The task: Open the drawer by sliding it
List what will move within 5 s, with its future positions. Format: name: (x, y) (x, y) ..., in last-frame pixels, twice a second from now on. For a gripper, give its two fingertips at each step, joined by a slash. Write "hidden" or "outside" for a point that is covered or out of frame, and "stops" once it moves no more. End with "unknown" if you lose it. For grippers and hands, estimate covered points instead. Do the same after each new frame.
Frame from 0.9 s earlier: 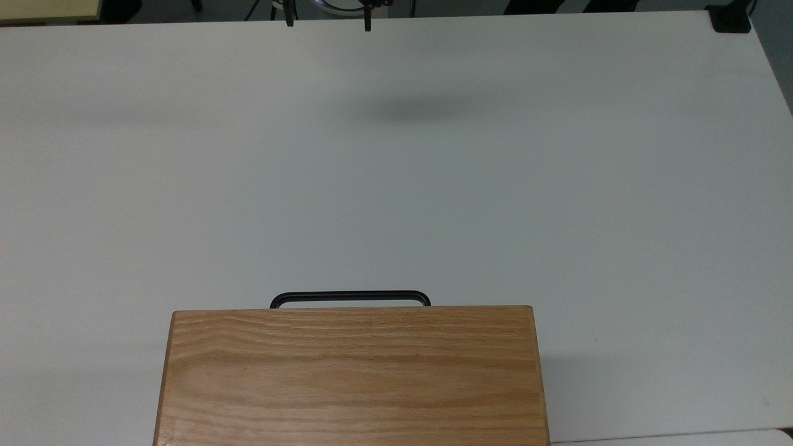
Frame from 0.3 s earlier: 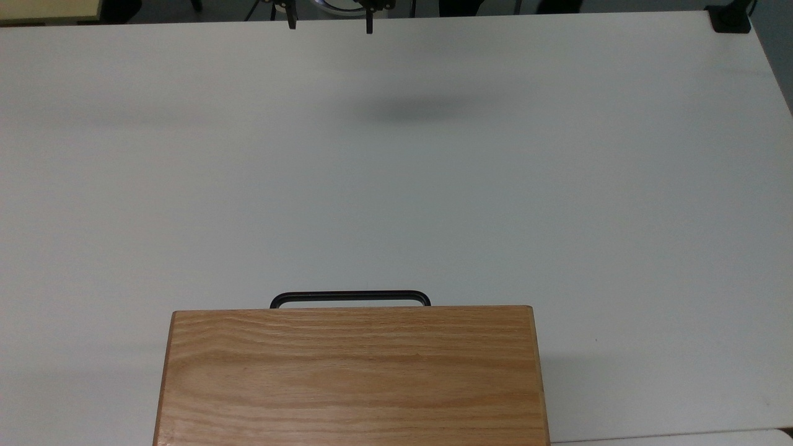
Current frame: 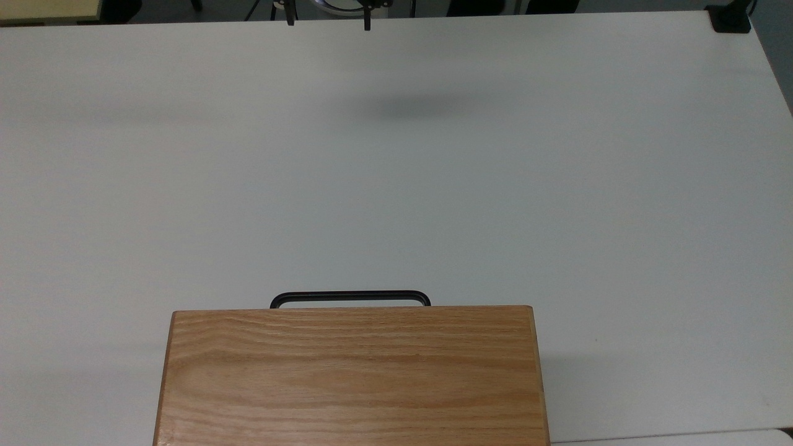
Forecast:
wooden drawer with black handle: (353, 398) (353, 398) (353, 398) (353, 398) (353, 398) (353, 398) (353, 398) (353, 398) (353, 398) (353, 382) (354, 324)
gripper: (295, 22)/(364, 26) (292, 21)/(356, 40) (319, 56)/(364, 92) (336, 117)/(352, 156) (352, 188)/(353, 223) (364, 247)/(362, 274) (363, 275)/(361, 296) (358, 293)/(356, 302) (358, 297)/(358, 301) (359, 291)/(359, 294) (359, 227)/(358, 230)

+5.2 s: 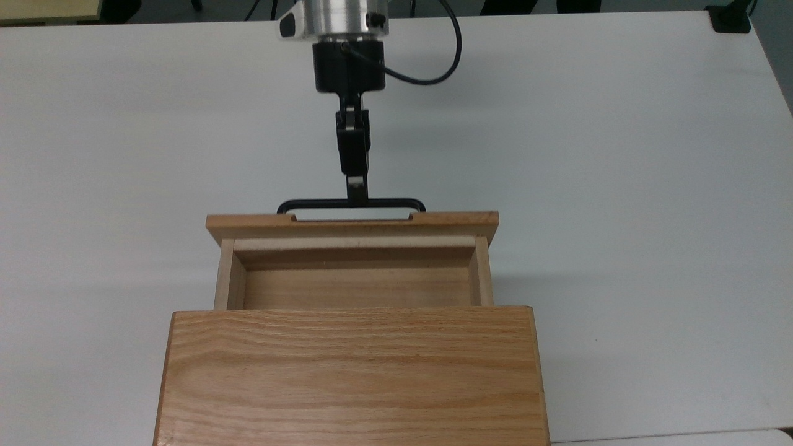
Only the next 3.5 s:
wooden drawer with black handle: (354, 299) (354, 262) stops
gripper: (359, 203)/(359, 206) (359, 169)/(359, 171) (359, 164)/(358, 168) (351, 111)/(347, 125) (339, 53)/(368, 83) (327, 15)/(389, 37) outside (309, 18)/(377, 16)

